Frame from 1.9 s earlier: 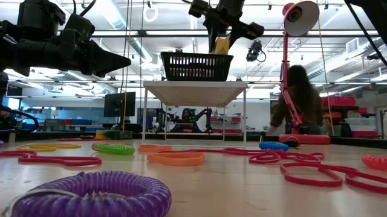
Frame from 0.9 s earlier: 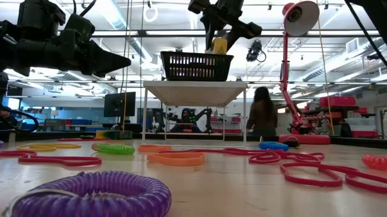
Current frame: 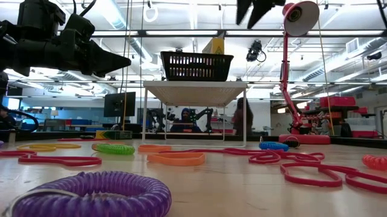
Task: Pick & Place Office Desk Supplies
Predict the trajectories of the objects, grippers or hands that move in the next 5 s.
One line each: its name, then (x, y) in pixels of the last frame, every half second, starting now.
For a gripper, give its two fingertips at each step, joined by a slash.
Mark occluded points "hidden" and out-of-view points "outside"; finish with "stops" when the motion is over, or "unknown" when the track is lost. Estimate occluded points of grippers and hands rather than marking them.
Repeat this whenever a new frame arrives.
orange rubber band: (109, 146) (109, 146) (109, 146) (109, 146) (109, 146) (109, 146) (109, 146) (109, 146) (109, 146) (109, 145) (110, 132)
robot's left gripper: (131, 62)/(130, 61) (130, 63)/(130, 60) (133, 47)/(133, 46) (165, 45)/(165, 45) (170, 57)/(170, 57) (169, 59)/(169, 59) (167, 60)/(168, 60) (158, 53)/(158, 53) (106, 92)/(103, 92) (102, 137)/(97, 140) (96, 147)/(96, 147)
robot's right gripper: (238, 25)/(248, 29) (245, 49)/(246, 49) (251, 69)/(252, 70) (250, 66)/(250, 66) (250, 66)/(250, 66) (250, 66)/(250, 66) (250, 66)/(250, 66) (249, 65)/(250, 66) (268, 72)/(268, 72) (281, 73)/(281, 73) (281, 73)/(281, 73)

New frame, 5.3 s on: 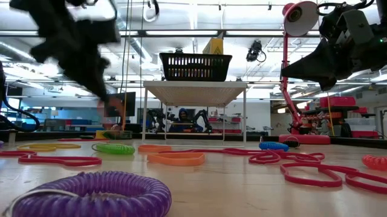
robot's left gripper: (109, 100)/(109, 100) (150, 29)/(150, 29) (181, 66)/(181, 66) (186, 80)/(187, 79) (175, 55)/(176, 53) (155, 56)/(155, 56) (139, 64)/(138, 64) (106, 50)/(104, 49) (77, 95)/(69, 93) (116, 114)/(95, 114) (124, 144)/(105, 149)

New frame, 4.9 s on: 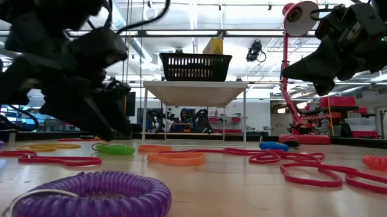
green coil keychain: (114, 149) (110, 150) (105, 149) (105, 149) (105, 149) (102, 150) (101, 129) (105, 95) hidden hidden hidden
robot's left gripper: (128, 137)/(110, 141) (114, 153)/(103, 156) (117, 56)/(117, 56) (106, 100)/(99, 101) (104, 136)/(90, 138) (107, 152)/(87, 157) (88, 151)/(87, 151) (129, 43)/(128, 43) (169, 40)/(169, 40) (188, 56)/(188, 56) (188, 67)/(188, 66)

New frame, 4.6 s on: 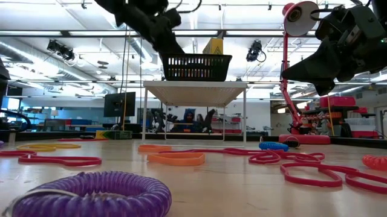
red rubber band: (298, 157) (298, 157) (298, 157) (298, 157) (298, 157) (298, 157) (317, 134) (322, 80) (272, 42) (223, 46) hidden
robot's left gripper: (188, 61)/(188, 60) (188, 67)/(188, 66) (168, 49)/(168, 49) (138, 45)/(137, 45) (133, 58)/(133, 57) stops
robot's right gripper: (282, 75)/(282, 76) (282, 75)/(282, 76) (278, 76)/(278, 77) (276, 70)/(276, 70) (292, 96)/(290, 100) (298, 156)/(293, 154) (314, 145)/(313, 145) (318, 70)/(318, 70) (269, 33)/(269, 33) (215, 55)/(215, 55) (201, 74)/(201, 74)

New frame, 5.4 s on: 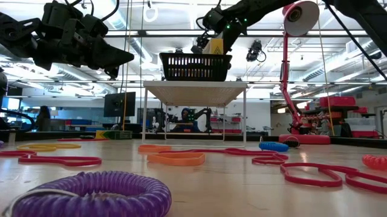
red rubber band: (311, 174) (311, 174) (311, 174) (311, 174) (311, 174) (311, 174) (311, 174) (309, 174) (306, 174) (304, 173) (298, 171)
red rubber band: (361, 178) (361, 178) (361, 178) (361, 178) (361, 178) (361, 178) (361, 178) (356, 176) (349, 173) (341, 170) (337, 172)
robot's left gripper: (134, 57)/(133, 57) (134, 57)/(133, 57) (134, 56)/(134, 56) (137, 58)/(137, 58) (138, 54)/(137, 53) (137, 66)/(137, 66) (139, 70)/(138, 70) stops
robot's right gripper: (197, 78)/(199, 78) (200, 64)/(203, 65) (222, 30)/(223, 30) (236, 49)/(236, 49) (249, 30)/(249, 31) (281, 56)/(280, 57) (316, 117)/(301, 117) outside/(338, 150) (369, 186)/(310, 165) (326, 175)/(297, 166) (320, 172)/(317, 171)

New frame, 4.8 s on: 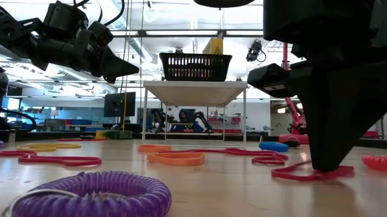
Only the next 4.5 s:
red rubber band: (299, 171) (296, 163) (285, 62) (261, 45) (238, 29) (221, 17) hidden hidden hidden hidden
red rubber band: (334, 172) (340, 166) (316, 60) (284, 44) (252, 27) (229, 15) hidden hidden hidden hidden
robot's right gripper: (318, 172)/(316, 171) (328, 168)/(327, 167) (297, 40)/(296, 40) (281, 25)/(281, 25) (241, 13)/(241, 13) (221, 22)/(221, 22) (200, 62)/(200, 62) (194, 79)/(195, 79) (192, 64)/(197, 66) (228, 43)/(228, 43)

